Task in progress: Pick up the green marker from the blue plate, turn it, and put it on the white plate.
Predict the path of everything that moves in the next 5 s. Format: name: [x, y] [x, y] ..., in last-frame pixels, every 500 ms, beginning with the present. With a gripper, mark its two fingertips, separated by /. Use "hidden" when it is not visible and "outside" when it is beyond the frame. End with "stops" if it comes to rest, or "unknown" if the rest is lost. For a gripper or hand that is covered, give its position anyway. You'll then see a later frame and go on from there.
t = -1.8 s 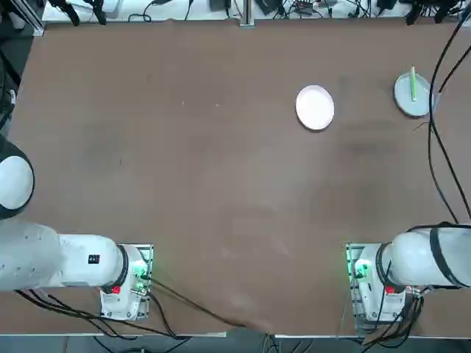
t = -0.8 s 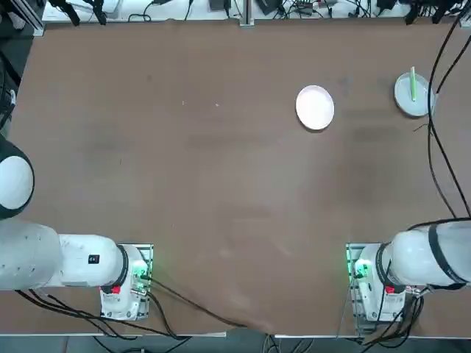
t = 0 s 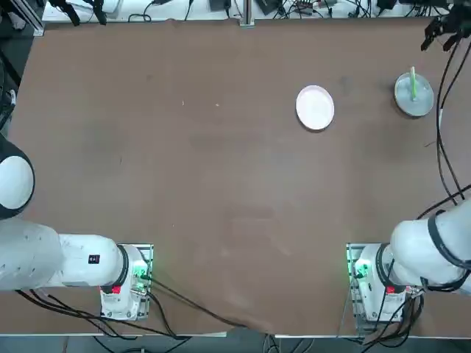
green marker: [413, 84] [413, 84] [413, 84] [413, 84] [413, 84] [413, 83] [417, 79] [426, 61] [405, 47] [376, 51] [350, 61]
right gripper: [423, 49]/[445, 50] [419, 65]/[439, 65] [416, 75]/[433, 74] [412, 82]/[427, 81] [408, 85]/[420, 83] [408, 85]/[417, 84] [412, 80]/[419, 79] [419, 63]/[428, 62] [399, 48]/[408, 50] [370, 53]/[377, 57] [345, 63]/[351, 68]

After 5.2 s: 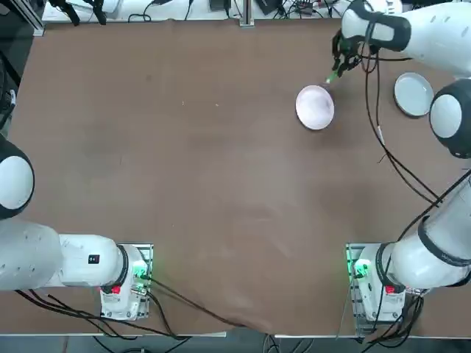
green marker: [339, 68] [325, 81] [320, 89] [317, 97] [316, 107] stops
right gripper: [334, 71]/[339, 76] [321, 82]/[324, 88] [316, 89]/[318, 96] [314, 97]/[316, 104] [314, 105]/[316, 113] [315, 98]/[320, 110] [325, 76]/[335, 91] [340, 55]/[355, 71] [367, 40]/[387, 51] [389, 28]/[415, 35] [406, 25]/[435, 26]

